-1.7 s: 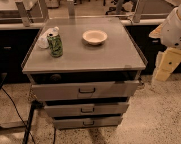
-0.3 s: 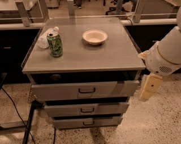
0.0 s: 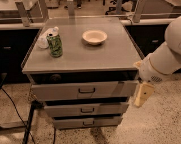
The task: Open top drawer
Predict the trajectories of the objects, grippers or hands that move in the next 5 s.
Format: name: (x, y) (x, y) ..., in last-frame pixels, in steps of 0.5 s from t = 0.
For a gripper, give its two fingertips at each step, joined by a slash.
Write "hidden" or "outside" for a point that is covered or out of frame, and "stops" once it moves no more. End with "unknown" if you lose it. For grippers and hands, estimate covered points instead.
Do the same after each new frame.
robot gripper: (133, 65)/(136, 107) (131, 72)/(132, 112) (127, 76)/(128, 114) (123, 77)/(124, 115) (119, 78)/(119, 117) (117, 77)/(116, 114) (115, 77)/(113, 111) (115, 76)/(114, 109) (115, 75)/(114, 107) (114, 74)/(113, 106) (115, 75)/(114, 105)

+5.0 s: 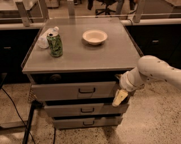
gray top drawer: (85, 87) (85, 87) (85, 87) (85, 88) (85, 89) (85, 90) (85, 91) (85, 92) (85, 95) stops
dark soda can: (56, 80) (56, 80) (56, 81) (56, 82) (56, 83) (55, 84) (55, 85) (55, 86) (54, 90) stops
robot gripper: (115, 75)/(114, 105) (115, 76)/(114, 106) (116, 77)/(116, 107) (118, 79)/(119, 109) (119, 81)/(121, 111) (120, 82)/(123, 112) (120, 83)/(124, 113) (119, 86)/(126, 114) (115, 90)/(128, 116) (113, 92)/(128, 115) (113, 92)/(128, 114)

